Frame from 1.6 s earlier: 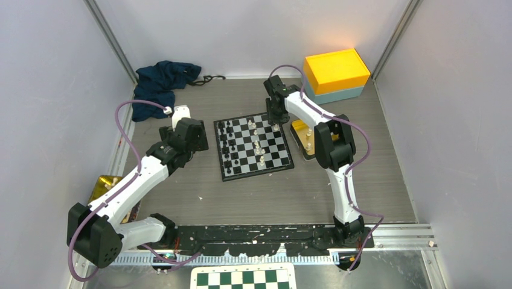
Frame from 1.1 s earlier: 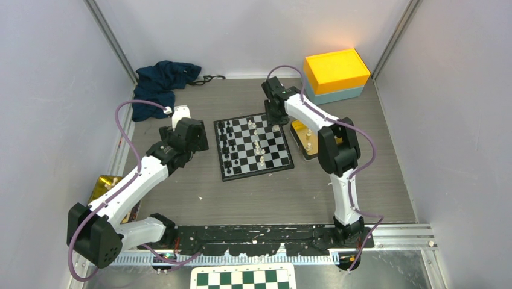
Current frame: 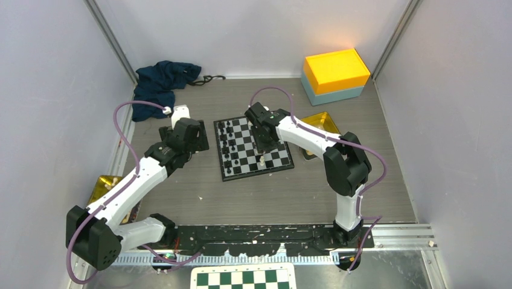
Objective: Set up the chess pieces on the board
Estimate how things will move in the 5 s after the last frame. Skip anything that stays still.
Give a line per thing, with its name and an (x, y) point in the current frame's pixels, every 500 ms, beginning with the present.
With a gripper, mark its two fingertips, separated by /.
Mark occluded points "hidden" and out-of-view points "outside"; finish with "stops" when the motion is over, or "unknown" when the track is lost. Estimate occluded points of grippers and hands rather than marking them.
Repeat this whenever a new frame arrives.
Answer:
white chess rook: (262, 159) (262, 159) (262, 159) (262, 159) (262, 159) (262, 158) (262, 156) hidden (285, 159) stops
robot's right gripper: (262, 152)/(269, 150) (260, 154)/(267, 152) (259, 155)/(266, 153) (260, 157)/(266, 155) (261, 158)/(263, 158) (262, 157)/(264, 157) (266, 149)/(268, 149) (282, 154)/(284, 154) (286, 157)/(288, 157) stops

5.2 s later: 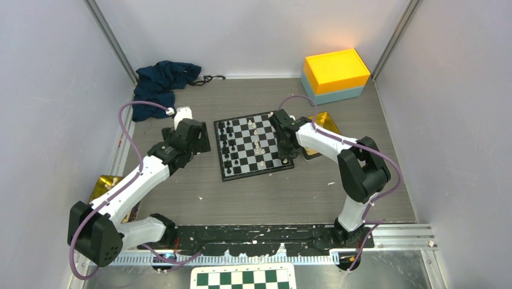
white chess pawn: (262, 164) (262, 164) (262, 164) (262, 164) (262, 164) (262, 164) (262, 164) (264, 164) (269, 164) (275, 163) (278, 162)
robot's right gripper: (284, 159)/(288, 159) (283, 156)/(290, 155) (274, 149)/(281, 147) (264, 156)/(271, 154) (261, 159)/(268, 157) (259, 161)/(266, 159) (261, 162)/(264, 161) (262, 163)/(263, 162) (268, 164)/(269, 163) (274, 162)/(275, 162) (278, 162)/(279, 161)

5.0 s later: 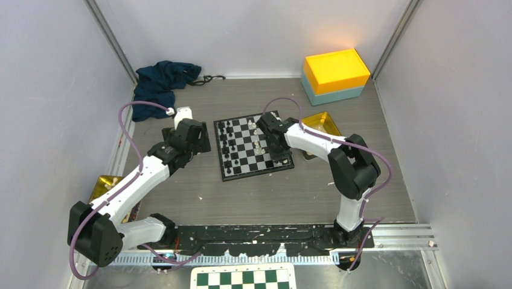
white chess pawn: (262, 151) (262, 151) (262, 151) (262, 151) (262, 151) (262, 151) (262, 151) (262, 151) (263, 151) (271, 152) (274, 154)
robot's right gripper: (278, 162)/(279, 161) (276, 162)/(280, 161) (275, 162)/(281, 160) (269, 150)/(275, 148) (263, 147)/(269, 146) (262, 148)/(267, 147) (262, 149)/(266, 148) (263, 151)/(264, 150) (265, 151)/(266, 150) (272, 151)/(273, 151) (274, 153)/(276, 153)

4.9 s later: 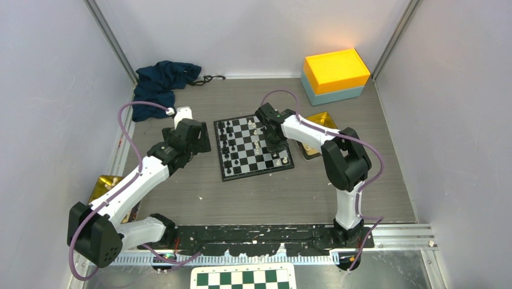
white chess pawn: (257, 151) (257, 151) (257, 151) (257, 151) (257, 151) (257, 151) (257, 151) (257, 151) (259, 149) (268, 146) (272, 148)
robot's right gripper: (274, 153)/(276, 153) (275, 154)/(276, 153) (272, 152)/(278, 151) (264, 142)/(270, 141) (257, 147)/(263, 145) (256, 149)/(262, 147) (257, 150)/(262, 149) (258, 150)/(260, 150) (259, 149)/(261, 149) (269, 145)/(270, 145) (272, 147)/(274, 146)

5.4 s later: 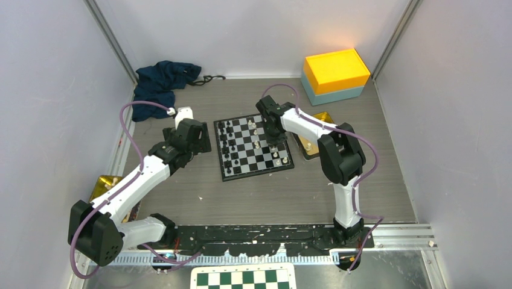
robot's right gripper: (273, 146)/(275, 146) (274, 146)/(275, 146) (273, 147)/(277, 146) (271, 143)/(276, 142) (262, 140)/(268, 139) (256, 144)/(264, 142) (256, 146)/(262, 144) (255, 146)/(260, 144) (255, 147)/(259, 145) (257, 146)/(258, 146) (260, 144)/(262, 144)

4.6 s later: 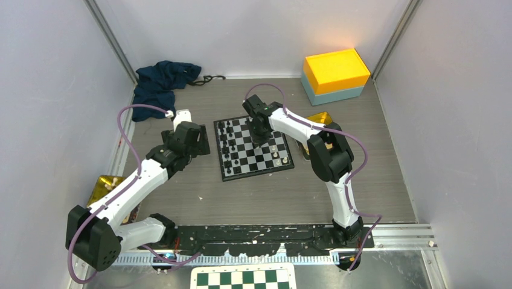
white chess pawn: (258, 146) (261, 145) (269, 142) stops
robot's right gripper: (257, 146)/(258, 145) (262, 144)/(263, 143) (272, 141)/(273, 140) (272, 141)/(273, 140) (271, 141)/(273, 141) (271, 141)/(274, 140) (270, 141)/(274, 140) (260, 136)/(267, 134) (253, 138)/(261, 136) (254, 141)/(260, 139) (256, 142)/(257, 141)

